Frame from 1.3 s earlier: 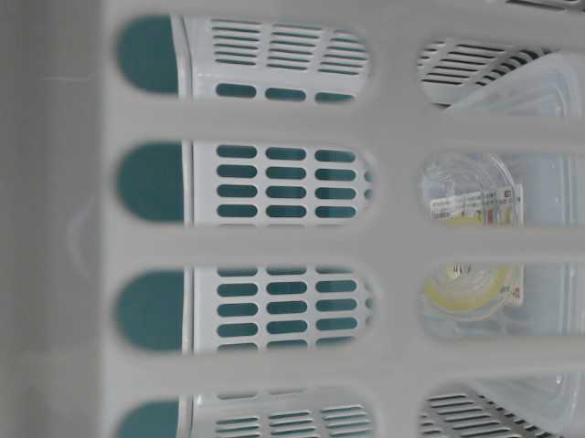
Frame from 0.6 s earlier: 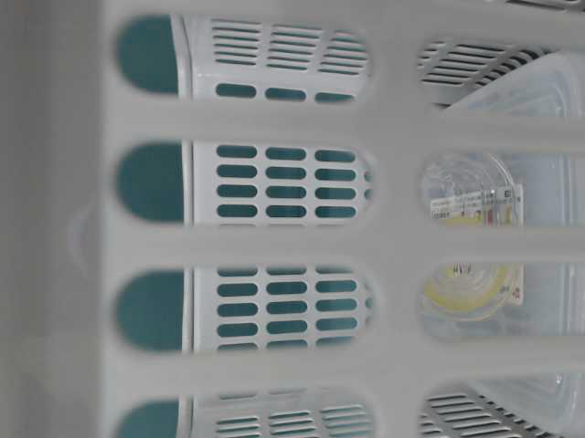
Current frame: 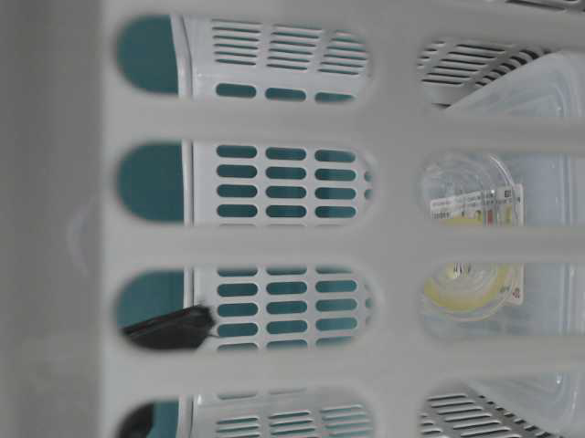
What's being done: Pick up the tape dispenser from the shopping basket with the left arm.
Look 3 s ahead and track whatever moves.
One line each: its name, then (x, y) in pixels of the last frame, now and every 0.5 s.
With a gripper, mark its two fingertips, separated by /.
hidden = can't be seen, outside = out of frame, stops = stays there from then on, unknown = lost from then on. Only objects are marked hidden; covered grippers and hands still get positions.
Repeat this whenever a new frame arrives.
clear tape dispenser with yellow tape: (469, 237) (469, 237) (469, 240) (369, 236) (199, 226) (192, 228) (193, 229)
black robot gripper: (213, 323)/(207, 309) (369, 284)/(335, 274) (476, 269)/(440, 263) (385, 268)/(369, 261) (199, 260)/(193, 256) (193, 263)/(187, 258) (195, 264)/(189, 259)

